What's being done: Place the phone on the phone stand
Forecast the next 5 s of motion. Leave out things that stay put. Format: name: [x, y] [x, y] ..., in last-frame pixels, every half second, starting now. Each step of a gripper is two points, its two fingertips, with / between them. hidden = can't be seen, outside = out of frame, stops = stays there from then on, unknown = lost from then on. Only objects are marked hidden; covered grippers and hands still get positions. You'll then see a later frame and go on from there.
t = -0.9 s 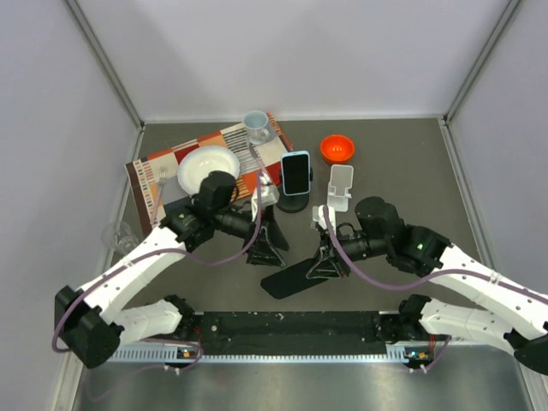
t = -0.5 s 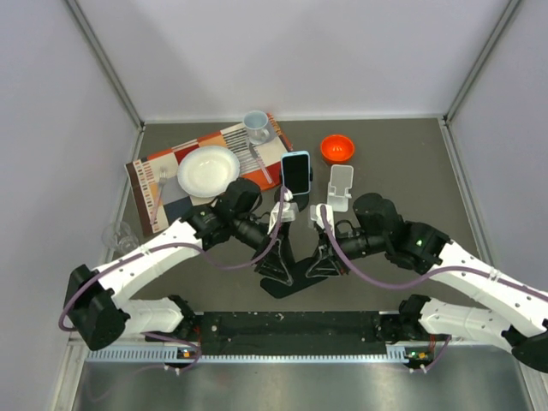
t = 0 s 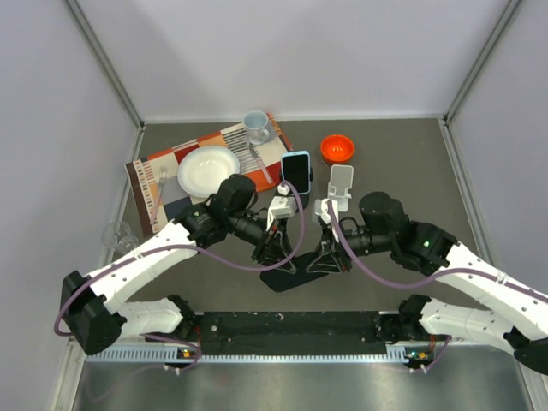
black phone: [293, 272] [289, 260] [289, 252] [291, 254] [292, 257] [303, 243] [336, 205] [358, 173] [356, 164] [349, 164] [344, 166]
robot's left gripper: [297, 266]/[296, 270] [292, 254]/[292, 255] [291, 245]/[292, 247] [293, 247]/[293, 249] [293, 252]/[293, 253] [292, 240]/[293, 257] [266, 226]/[273, 250] [243, 221]/[259, 242] [239, 219]/[257, 238] [235, 215]/[254, 233] [235, 215]/[254, 233]
robot's right gripper: [306, 265]/[306, 263] [299, 250]/[310, 229] [303, 240]/[310, 224] [305, 254]/[304, 241] [303, 252]/[302, 244] [305, 240]/[305, 238] [346, 200]/[347, 199] [360, 165]/[360, 163] [357, 157]/[357, 155] [347, 158]/[347, 156] [343, 160]/[343, 158]

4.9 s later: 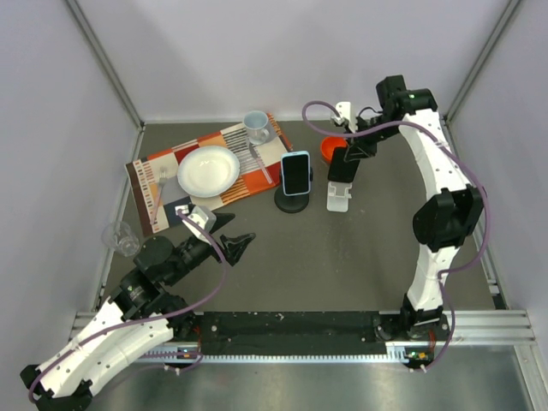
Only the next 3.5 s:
black phone: [344, 164] [344, 176] stops
robot's right gripper: [344, 159]/[344, 157] [343, 169]/[343, 168] [343, 171]/[343, 170] [341, 172]/[341, 171] [342, 173]/[343, 165] [341, 168]/[346, 153] [342, 159]/[363, 142] [365, 174]/[396, 171]

